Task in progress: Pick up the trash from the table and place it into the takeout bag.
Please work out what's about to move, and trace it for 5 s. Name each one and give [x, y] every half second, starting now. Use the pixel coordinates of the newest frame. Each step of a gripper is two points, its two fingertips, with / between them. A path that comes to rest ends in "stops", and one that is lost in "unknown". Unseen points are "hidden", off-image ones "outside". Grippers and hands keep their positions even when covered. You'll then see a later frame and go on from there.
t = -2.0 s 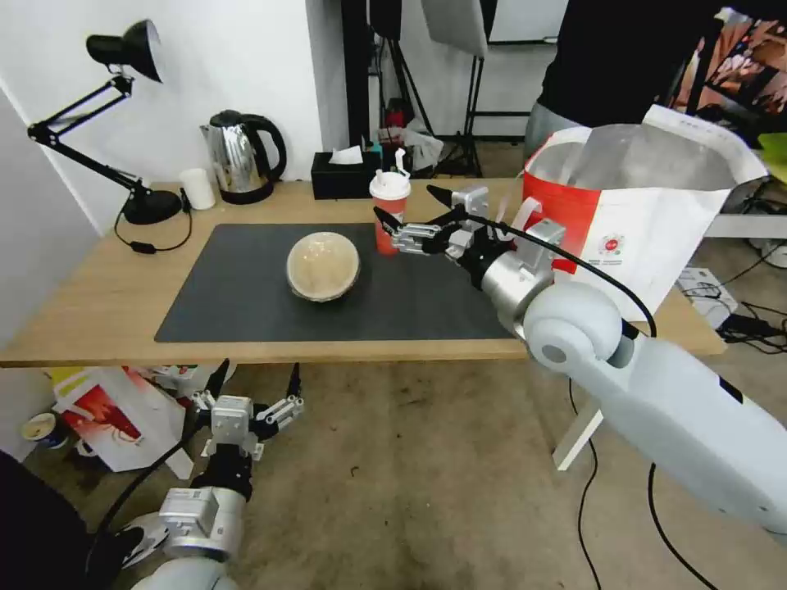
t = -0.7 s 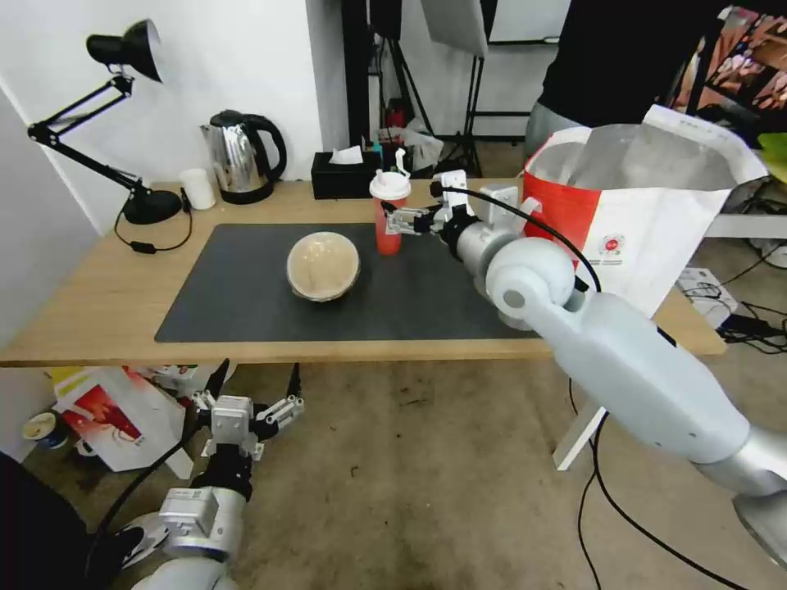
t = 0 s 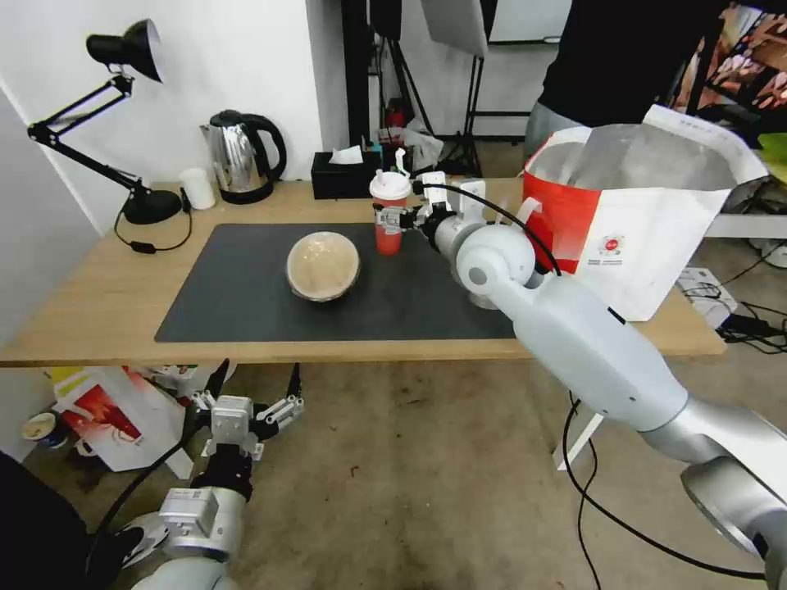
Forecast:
red cup with white lid and straw: [390, 214] [390, 214] [390, 214] [390, 214] [390, 214] [393, 212] [395, 210] [400, 205] [405, 171] [460, 103] [553, 85]
robot's right gripper: [422, 197]/[374, 204] [419, 198]/[374, 203] [412, 197]/[368, 203] [409, 200]/[366, 206] [410, 200]/[368, 206] [406, 206]/[365, 212] [402, 208]/[383, 210] [399, 201]/[393, 201] [405, 162]/[401, 163] [466, 98]/[461, 98] [564, 76]/[558, 77]

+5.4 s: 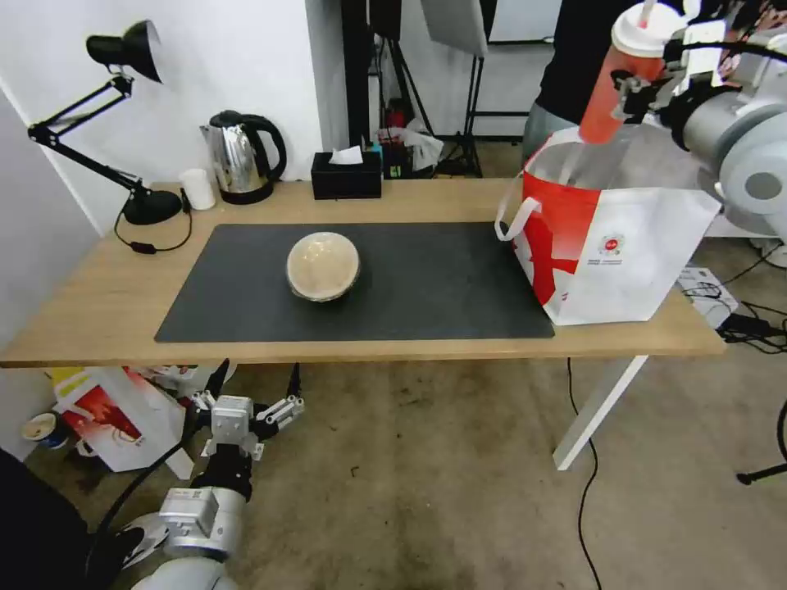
red cup with white lid and straw: [627, 71] [635, 89] [643, 106] [632, 136] [625, 159] hidden hidden hidden hidden hidden hidden
robot's right gripper: [624, 71]/[617, 72] [645, 86]/[638, 87] [644, 104]/[638, 104] [638, 130]/[621, 132] [671, 135]/[616, 142] [682, 131]/[614, 142] [672, 121]/[604, 130] [660, 52]/[598, 35] [656, 22]/[594, 2] [650, 32]/[586, 17] [531, 95]/[486, 89]

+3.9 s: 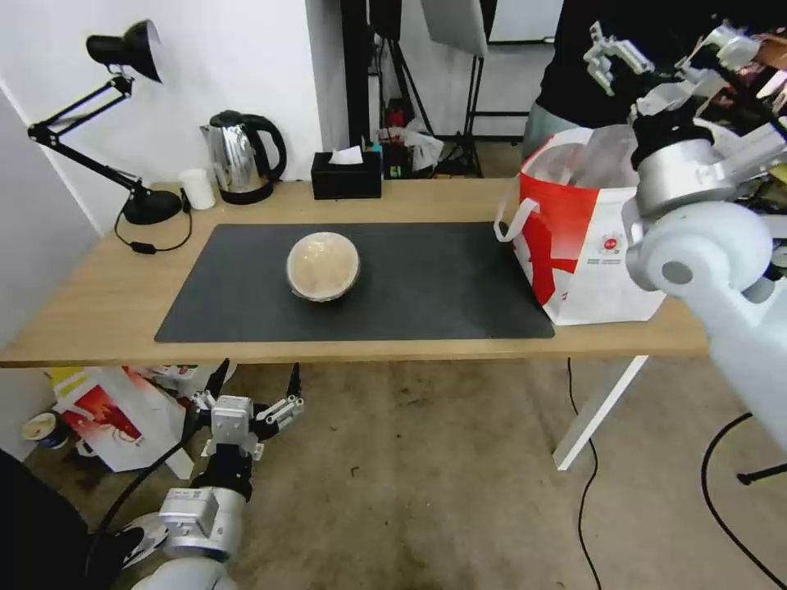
robot's right gripper: [659, 21]/outside [653, 31]/[588, 17] [548, 83]/[502, 72] [468, 163]/[424, 183] [461, 240]/[413, 271] [501, 280]/[439, 303] [561, 326]/[488, 330] [590, 376]/[513, 370] [578, 376]/[504, 371] [571, 368]/[501, 364] [572, 376]/[502, 373]

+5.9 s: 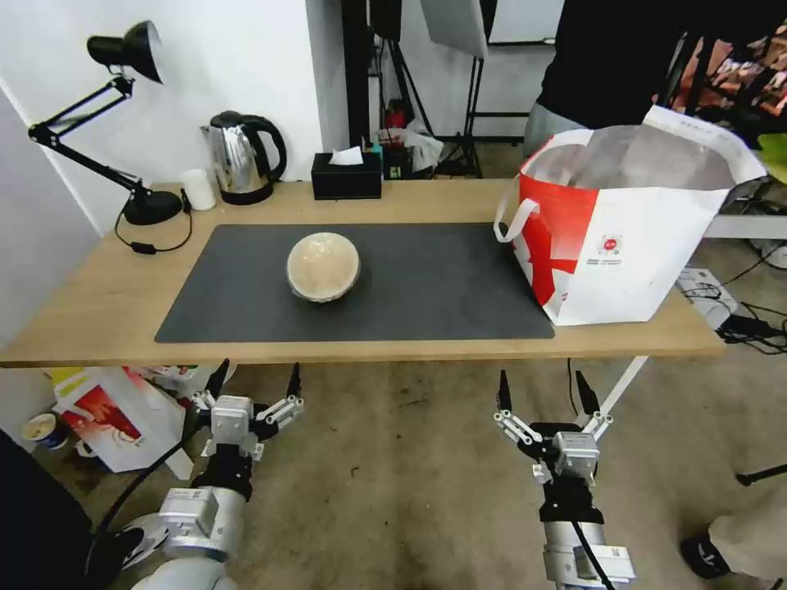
robot's left gripper: [230, 363]/[296, 366] [230, 363]/[296, 366] [230, 363]/[296, 366] [230, 363]/[296, 366] [230, 363]/[296, 366] [227, 363]/[293, 365] [199, 364]/[259, 347] [209, 361]/[257, 334] [234, 345]/[269, 315] [241, 330]/[265, 296] [252, 318]/[273, 282]

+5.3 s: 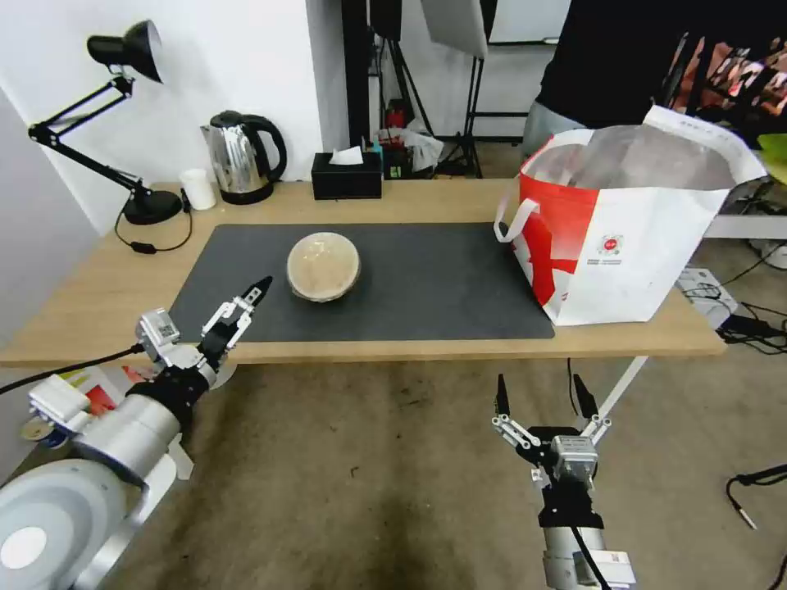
robot's left gripper: [248, 319]/[271, 282] [255, 323]/[278, 287] [267, 310]/[288, 276] [274, 304]/[293, 270] [274, 306]/[293, 272] [273, 301]/[291, 268] [282, 298]/[300, 266] [291, 296]/[309, 265] [293, 299]/[312, 269] [280, 292]/[297, 261] [280, 300]/[297, 269]

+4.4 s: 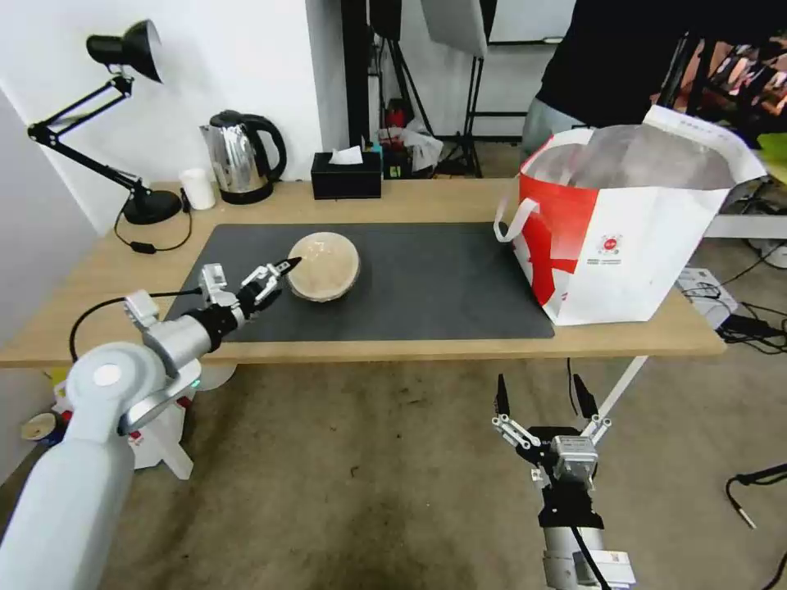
robot's left gripper: [285, 292]/[302, 261] [280, 295]/[297, 264] [271, 307]/[289, 275] [269, 304]/[290, 271] [272, 309]/[296, 275] [279, 304]/[303, 270] [287, 301]/[311, 268] [292, 298]/[317, 264] [296, 298]/[320, 264] [305, 296]/[330, 263] [312, 291]/[332, 266]

